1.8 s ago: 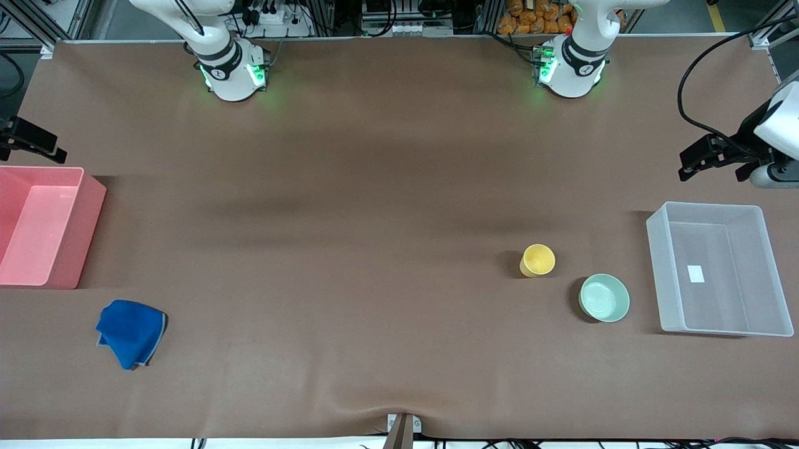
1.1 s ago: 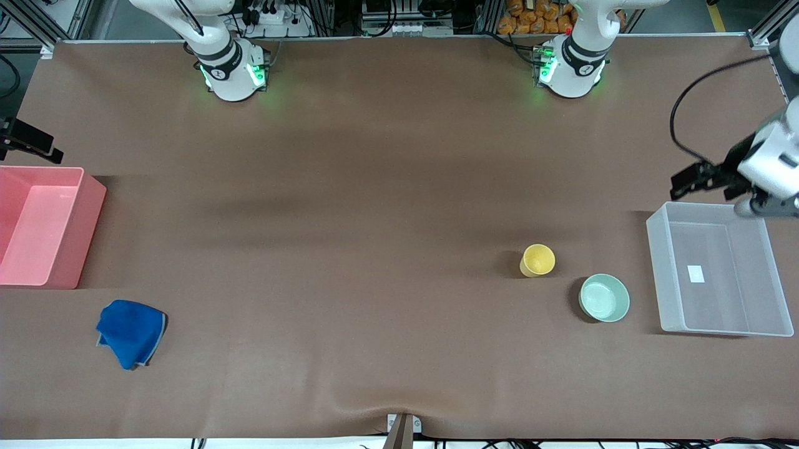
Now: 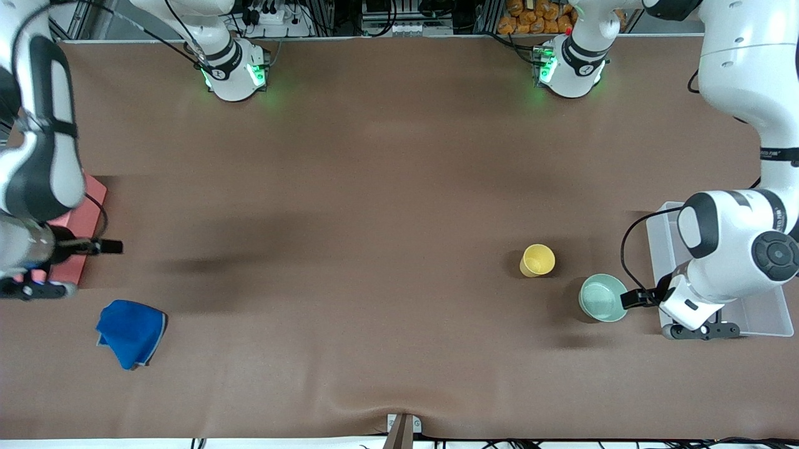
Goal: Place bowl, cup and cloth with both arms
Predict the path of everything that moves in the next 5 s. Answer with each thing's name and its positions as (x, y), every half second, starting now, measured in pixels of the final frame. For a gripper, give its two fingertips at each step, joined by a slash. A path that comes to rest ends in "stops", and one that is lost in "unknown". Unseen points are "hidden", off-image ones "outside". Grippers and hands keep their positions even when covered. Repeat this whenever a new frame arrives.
mint green bowl: (604, 298) (604, 298) (604, 298) (633, 297) (662, 296) (720, 264) (712, 253) (698, 250) (693, 253) stops
blue cloth: (131, 333) (131, 333) (131, 333) (133, 333) (135, 333) (135, 333) (118, 308) (88, 268) (68, 216) (31, 181) (5, 167)
robot's left gripper: (626, 305)/(663, 303) (613, 311)/(641, 310) (609, 307)/(629, 306) (621, 310)/(622, 310) (676, 298)/(677, 298) (758, 262)/(760, 262) (731, 255)/(732, 256) (718, 251)/(719, 252) (705, 254)/(712, 255) (721, 268)/(757, 273) (725, 266)/(767, 272)
robot's right gripper: (77, 248)/(119, 248) (101, 305)/(141, 295) (95, 338)/(136, 321) (105, 348)/(144, 332) (127, 340)/(144, 335) (139, 336)/(141, 336) (127, 315)/(128, 315) (83, 273)/(85, 273) (80, 216)/(82, 216) (24, 186)/(26, 185) outside

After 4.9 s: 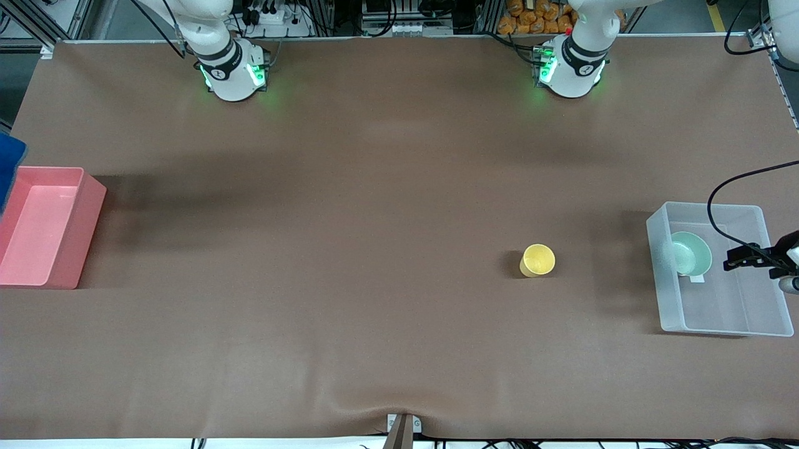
yellow cup: (537, 261) (537, 261) (537, 261) (537, 261) (537, 261) (538, 261) (555, 268) (604, 278) (680, 282) (727, 287) (708, 295)
blue cloth: (5, 167) (3, 169) (3, 180) (7, 199) (13, 211) (16, 217) (20, 224) (27, 230) (34, 236) (39, 242) (39, 242)
robot's left gripper: (727, 268)/(769, 274) (668, 276)/(706, 275) (584, 276)/(620, 272) (555, 275)/(589, 269) (539, 259)/(571, 255) (547, 258)/(560, 256) (558, 262)/(559, 262) (638, 273)/(638, 272) (765, 270)/(766, 270) (744, 286)/(745, 286) (723, 292)/(724, 292)
robot's right gripper: outside outside outside outside outside/(1, 211) (8, 216)/(9, 216) (14, 225)/(16, 225) (23, 229)/(24, 229) (34, 232)/(35, 232) (34, 244)/(36, 243) (17, 257)/(39, 251)

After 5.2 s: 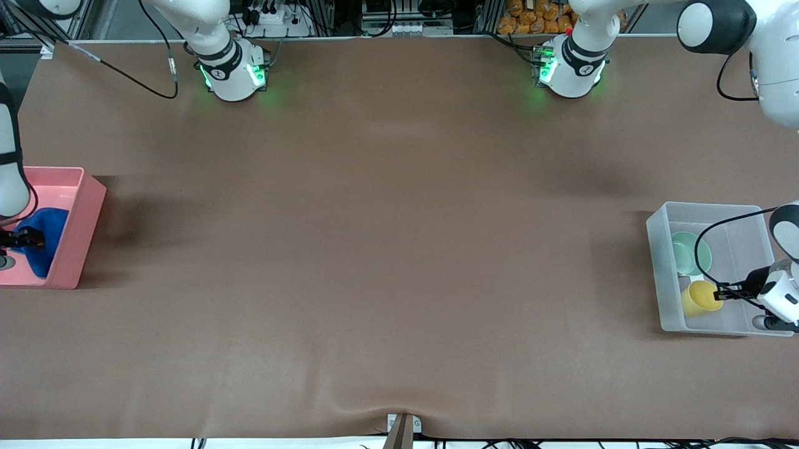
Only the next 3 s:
robot's left gripper: (717, 296)/(718, 296) (711, 302)/(727, 302) (732, 286)/(768, 288) (700, 275)/(742, 276) (688, 260)/(734, 261) (685, 207)/(731, 207) (685, 189)/(732, 191)
robot's right gripper: (7, 255)/(42, 246) (14, 233)/(59, 227) (47, 219)/(90, 216) (51, 191)/(97, 192) (51, 154)/(98, 161) (29, 146)/(79, 150) (21, 155)/(73, 155)

